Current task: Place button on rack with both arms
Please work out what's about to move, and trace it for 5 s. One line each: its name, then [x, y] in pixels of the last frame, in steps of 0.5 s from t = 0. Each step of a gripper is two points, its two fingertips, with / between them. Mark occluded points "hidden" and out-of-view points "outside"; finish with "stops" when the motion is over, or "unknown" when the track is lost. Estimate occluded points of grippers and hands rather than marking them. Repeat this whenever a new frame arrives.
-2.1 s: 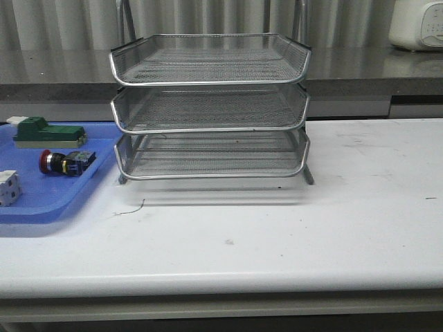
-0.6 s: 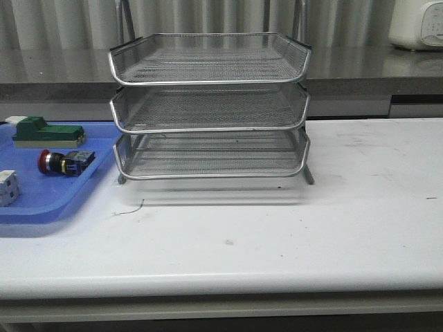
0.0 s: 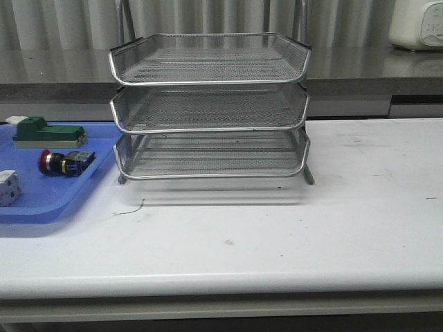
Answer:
silver mesh tray: [210, 107] [210, 107] [210, 107] [210, 107] [210, 107] [210, 108] [209, 110] [209, 112] [207, 119] [207, 124] [207, 127]
right gripper: outside outside outside [348, 118]/[403, 136] [305, 111]/[331, 126] [297, 111]/[312, 124] [298, 113]/[307, 124] [299, 114]/[302, 124] [302, 126]/[306, 136] [307, 134]/[312, 145] [318, 120]/[331, 137]

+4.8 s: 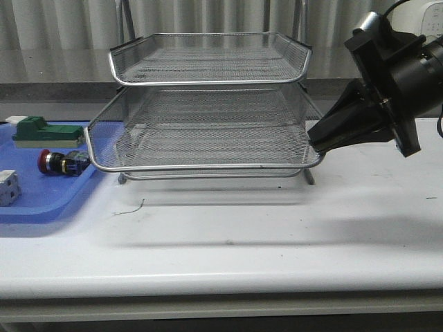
left gripper: outside outside outside outside outside outside outside outside [49, 142]/[55, 132] [69, 169]/[74, 157] [71, 180]/[74, 163]
right gripper: [309, 138]/[316, 150] [334, 88]/[358, 115] outside outside outside outside outside outside outside outside outside

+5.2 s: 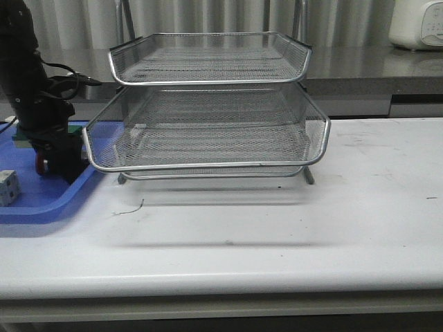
red push button switch: [64, 163] [60, 162] [33, 131] [12, 82] [33, 40] [110, 33] [153, 78] [196, 123] [203, 133] stops
left gripper: [70, 184]/[73, 165] [65, 177]/[68, 166] [41, 145]/[45, 136] [20, 96]/[25, 88] [41, 55]/[46, 48] [118, 51]/[124, 45] [162, 94]/[166, 87] [205, 138]/[207, 130] [200, 118]/[204, 111] [182, 81]/[189, 76] [36, 87]/[41, 80]

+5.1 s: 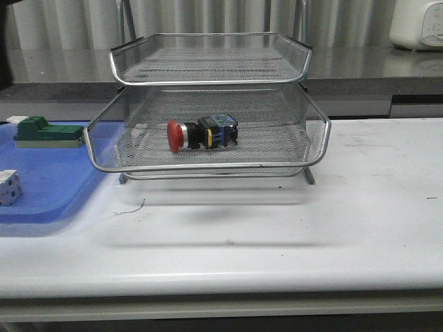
red push button switch: [202, 133] [202, 133] [202, 133] [202, 133] [202, 133] [202, 133] [202, 133] [202, 133] [203, 129] [204, 121] [205, 114]
silver mesh tray: [207, 127] [207, 127] [207, 127] [207, 127] [207, 127] [207, 127] [207, 127] [207, 127] [207, 124] [208, 117] [209, 111]
right gripper: outside outside outside outside outside outside [241, 185]/[246, 187] [206, 208]/[212, 211] [188, 211]/[194, 215] [195, 191]/[201, 195] [203, 172]/[208, 175]

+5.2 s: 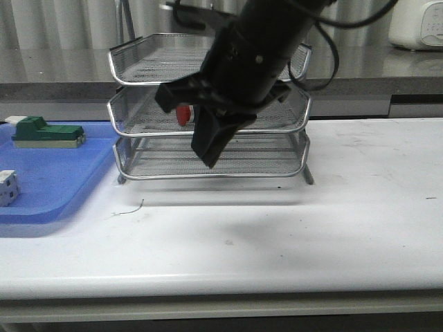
right gripper: [206, 164]/[211, 167] [325, 71]/[331, 74] outside outside outside outside outside outside outside outside outside

